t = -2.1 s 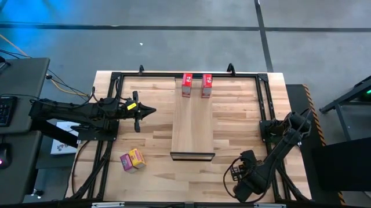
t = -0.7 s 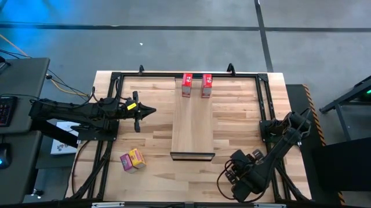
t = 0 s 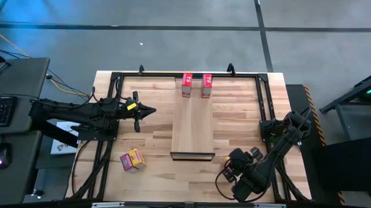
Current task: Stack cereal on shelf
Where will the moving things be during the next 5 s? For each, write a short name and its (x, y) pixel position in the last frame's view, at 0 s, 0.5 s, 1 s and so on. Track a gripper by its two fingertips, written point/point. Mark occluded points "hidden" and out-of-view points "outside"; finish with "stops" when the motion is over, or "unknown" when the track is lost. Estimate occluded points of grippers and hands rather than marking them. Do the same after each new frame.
robot's right gripper: (233, 160)/(238, 156) (231, 160)/(239, 154) (230, 163)/(239, 156) (228, 165)/(237, 157) (229, 163)/(238, 155) (229, 162)/(238, 155) (229, 163)/(238, 155) (227, 164)/(235, 157) (227, 166)/(236, 159) (229, 165)/(235, 160) (231, 158)/(235, 154)

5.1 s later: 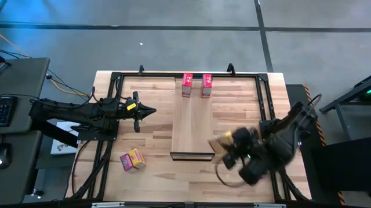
yellow cereal box: (222, 143) hidden hidden hidden hidden hidden hidden hidden (209, 105) stops
robot's right gripper: (223, 143)/(226, 140) (211, 103)/(215, 101) (208, 103)/(212, 101) (209, 106)/(213, 105) (208, 105)/(213, 104) (205, 106)/(214, 103) (205, 106)/(213, 102) (204, 104)/(213, 99) (207, 104)/(215, 97) (231, 101)/(237, 97) (226, 108)/(227, 108)

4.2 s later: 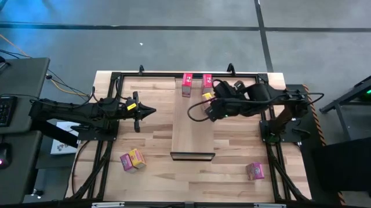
robot's right gripper: (211, 100)/(218, 94) (237, 103)/(241, 101) (222, 109)/(222, 109) (218, 106)/(218, 106) (213, 109)/(213, 109) (212, 112)/(212, 112) (212, 115)/(212, 115) (225, 124)/(225, 124) (230, 122)/(230, 122) (224, 122)/(224, 122) (229, 116)/(229, 116)

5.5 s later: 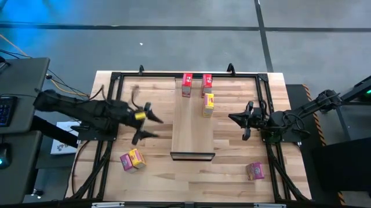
robot's left gripper: (163, 125)/(160, 137) (148, 156)/(140, 167) (142, 151)/(135, 162) (139, 154)/(132, 165) (140, 152)/(132, 162) (138, 152)/(130, 163) (136, 153)/(128, 163) (137, 152)/(129, 162) (139, 153)/(131, 163) (140, 150)/(133, 161) (143, 153)/(135, 164)

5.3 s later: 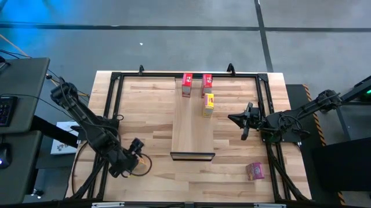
yellow cereal box: (138, 160) (139, 161) (139, 161) (139, 161) (139, 161) (140, 161) (140, 161) (141, 162) (155, 145) (174, 125) (179, 120)
robot's left gripper: (142, 157)/(133, 167) (143, 155)/(134, 164) (144, 151)/(137, 160) (144, 149)/(138, 160) (143, 149)/(139, 160) (140, 149)/(137, 161) (141, 150)/(136, 161) (142, 154)/(139, 161) (144, 139)/(142, 146) (171, 115)/(169, 123) (180, 112)/(179, 119)

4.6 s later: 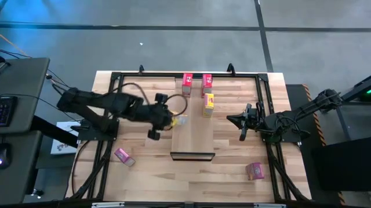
yellow cereal box: (177, 121) (180, 120) (182, 119) (184, 117) (184, 113) stops
robot's left gripper: (173, 114)/(171, 121) (181, 113)/(179, 120) (180, 113)/(179, 120) (180, 113)/(179, 120) (180, 110)/(179, 116) (180, 108)/(179, 115) (180, 108)/(179, 115) (180, 107)/(179, 116) (181, 107)/(180, 116) (182, 107)/(180, 116) (185, 103)/(183, 113)

